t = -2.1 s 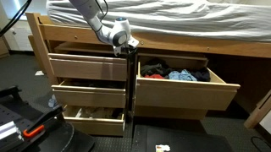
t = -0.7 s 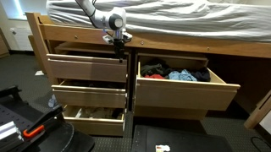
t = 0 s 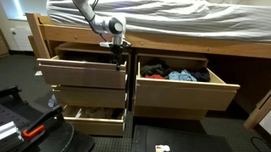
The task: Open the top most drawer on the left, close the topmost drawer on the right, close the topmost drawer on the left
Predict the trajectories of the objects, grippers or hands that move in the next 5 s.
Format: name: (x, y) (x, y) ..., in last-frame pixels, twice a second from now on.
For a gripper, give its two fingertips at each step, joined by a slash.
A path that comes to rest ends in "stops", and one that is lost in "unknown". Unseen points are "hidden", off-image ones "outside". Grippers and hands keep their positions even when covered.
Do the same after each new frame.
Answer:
wooden drawer with gray and black clothes: (83, 73) (78, 78) (75, 81) stops
gripper: (118, 70)/(113, 68) (118, 73)/(111, 74) (119, 70)/(112, 71) (124, 70)/(120, 72) (141, 74)/(140, 74) (145, 82)/(148, 81) (142, 90)/(142, 89) (142, 100)/(140, 99) (142, 104)/(143, 98) (144, 103)/(146, 96) (144, 103)/(146, 96)

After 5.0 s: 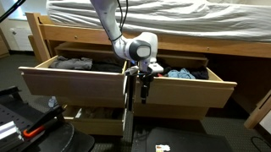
wooden drawer with gray and black clothes: (75, 81) (75, 81) (75, 81) (75, 81) (75, 81) (75, 81) (76, 80) (76, 80) (77, 79) (80, 75) (84, 72)
wooden drawer with red and blue clothes: (182, 87) (177, 80) (172, 72) (170, 70) stops
gripper: (144, 103)/(146, 96) (144, 89)/(144, 84) (135, 76)/(135, 72) (136, 77)/(139, 75) (139, 69)/(139, 72) (140, 72)/(137, 76) (146, 81)/(138, 88) (132, 88)/(124, 96) (124, 91)/(116, 99) (118, 88)/(113, 91) (119, 87)/(115, 87)

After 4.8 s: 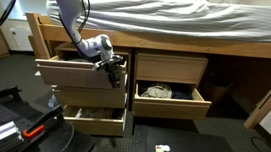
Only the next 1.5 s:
wooden drawer with gray and black clothes: (83, 73) (85, 70) (89, 68) (92, 66)
gripper: (119, 87)/(114, 88) (119, 87)/(115, 86) (119, 87)/(115, 83) (116, 71)/(112, 69)

